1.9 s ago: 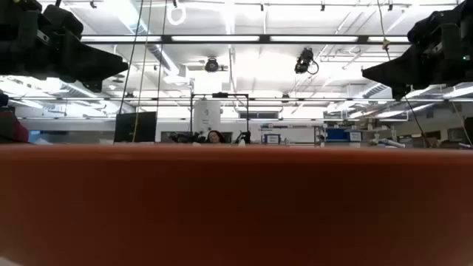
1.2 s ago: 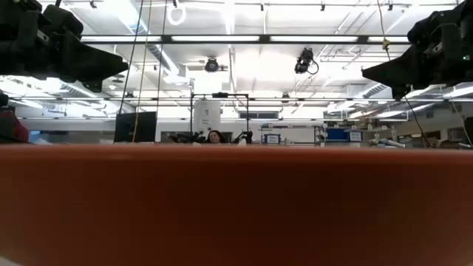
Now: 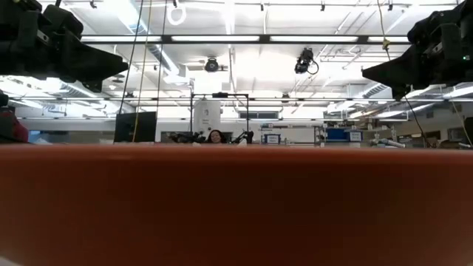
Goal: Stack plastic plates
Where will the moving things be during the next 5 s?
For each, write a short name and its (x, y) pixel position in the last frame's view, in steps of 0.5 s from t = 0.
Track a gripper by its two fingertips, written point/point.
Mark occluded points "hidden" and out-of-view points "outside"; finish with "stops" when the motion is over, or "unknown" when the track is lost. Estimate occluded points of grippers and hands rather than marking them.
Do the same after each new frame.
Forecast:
robot's left gripper: (127, 67)/(122, 61) (127, 67)/(123, 61) (127, 40)/(121, 32) (129, 22)/(122, 11) outside outside outside (53, 83)/(46, 73) (78, 137)/(76, 136) (68, 164)/(64, 170) (72, 166)/(72, 166)

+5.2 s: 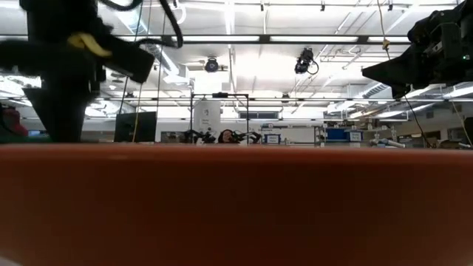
green plastic plate: (92, 154) (138, 72) (242, 65) (258, 62) (274, 59) (273, 68) (297, 69) (355, 50) (429, 25) (472, 36) (472, 73)
robot's left gripper: (70, 152)/(69, 152) (114, 46)/(112, 45) (191, 49)/(190, 49) (207, 54)/(205, 54) (219, 50)/(217, 50) (224, 59)/(222, 59) (198, 51)/(186, 50) (178, 8)/(178, 2) (173, 10)/outside outside outside
robot's right gripper: (362, 72)/(361, 73) (363, 41)/(363, 42) (340, 8)/(338, 10) (343, 7)/(328, 12) (337, 44)/(319, 45) (323, 54)/(321, 54) (325, 55)/(324, 55) (384, 9)/(383, 9) outside outside outside

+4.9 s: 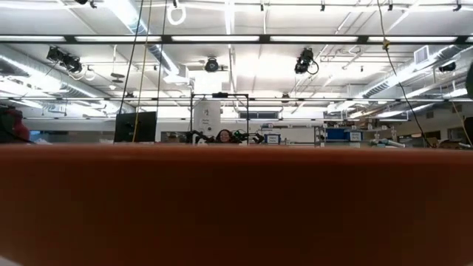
green plastic plate: (472, 70) (472, 85) hidden (472, 149) stops
robot's left gripper: outside outside outside outside outside outside (121, 5)/outside (125, 40)/(116, 24) (130, 30)/(121, 12) (145, 16)/outside outside
robot's right gripper: outside outside outside outside outside outside outside outside outside (361, 33)/(351, 38) (360, 108)/(337, 109)

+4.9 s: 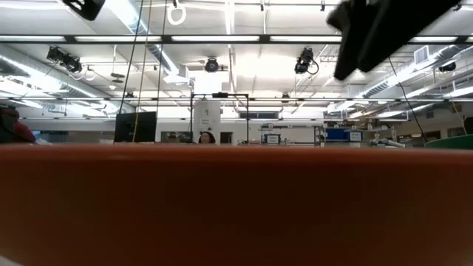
purple plastic plate: hidden hidden hidden hidden hidden (256, 18) (236, 48) (244, 118) (247, 142) (248, 151) (248, 151)
robot's right gripper: (362, 80)/(339, 87) (324, 162)/(310, 158) (330, 183)/(312, 177) (321, 178)/(315, 176) (321, 114)/(320, 114) (386, 5)/(381, 6) (448, 102)/(437, 100) outside/(414, 109) outside/(411, 82) (454, 58)/(380, 57) outside/(417, 58)

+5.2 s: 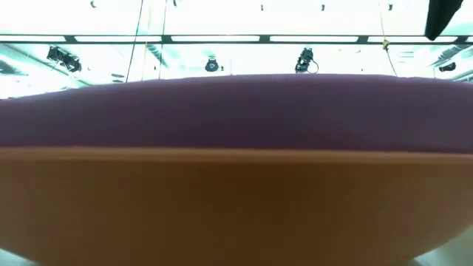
beige plastic plate: hidden hidden hidden hidden hidden hidden (80, 4) (179, 1) (221, 0) (256, 7) (256, 44)
robot's left gripper: outside outside outside outside outside outside outside outside outside outside (93, 58)/(86, 58)
robot's right gripper: outside/(430, 42) outside outside outside outside outside outside outside outside/(450, 21) outside/(443, 24) outside/(443, 16)

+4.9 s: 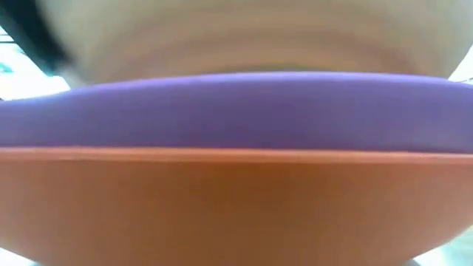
purple plastic plate: (248, 150) (232, 135) (222, 124) (222, 124) (222, 124) (227, 130) (233, 135) (229, 138) (302, 110) (384, 37) hidden
beige plastic plate: (259, 33) (245, 86) (229, 85) (229, 85) (229, 85) (232, 88) (235, 91) (229, 92) (301, 93) (407, 55) (472, 127)
orange plastic plate: (229, 207) (223, 206) (218, 205) (218, 205) (218, 205) (231, 205) (244, 205) (244, 205) (305, 125) (388, 44) hidden
robot's left gripper: (91, 52)/(84, 52) (114, 88)/(76, 91) outside outside (11, 101)/outside (61, 96)/(1, 94) (58, 22)/(17, 3) (55, 18)/outside (57, 28)/(28, 21) (118, 25)/(110, 27) (142, 20)/(140, 20)
robot's right gripper: outside/(443, 21) outside outside/(381, 30) outside/(391, 35) outside/(383, 109) outside/(370, 139) outside/(383, 161) (468, 189)/(406, 171) (399, 84)/(385, 83) outside outside

